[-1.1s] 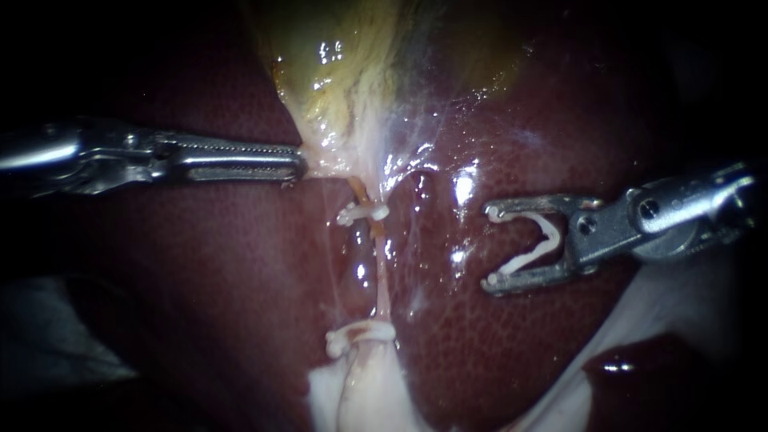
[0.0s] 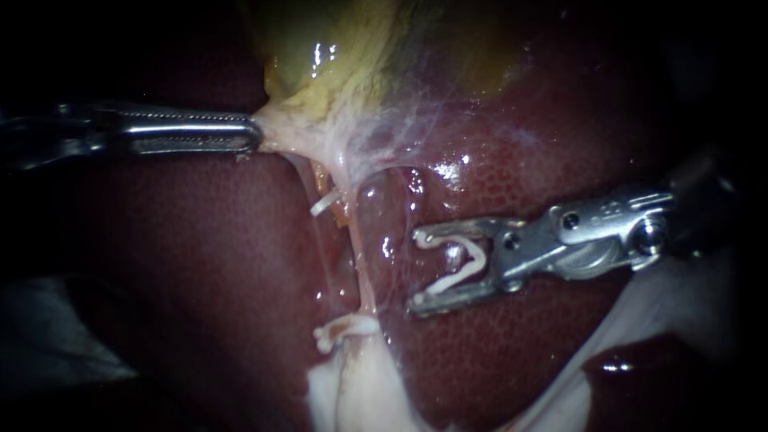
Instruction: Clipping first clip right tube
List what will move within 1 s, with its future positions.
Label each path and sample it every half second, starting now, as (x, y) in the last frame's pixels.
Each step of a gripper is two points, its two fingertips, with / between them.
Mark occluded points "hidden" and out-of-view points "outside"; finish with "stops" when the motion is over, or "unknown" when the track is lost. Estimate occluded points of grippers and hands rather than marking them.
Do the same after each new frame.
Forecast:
white surgical clip: (451, 265) (395, 283) (371, 319)
right gripper: (415, 234)/(410, 308) (365, 256)/(354, 319) (331, 296)/(329, 350)

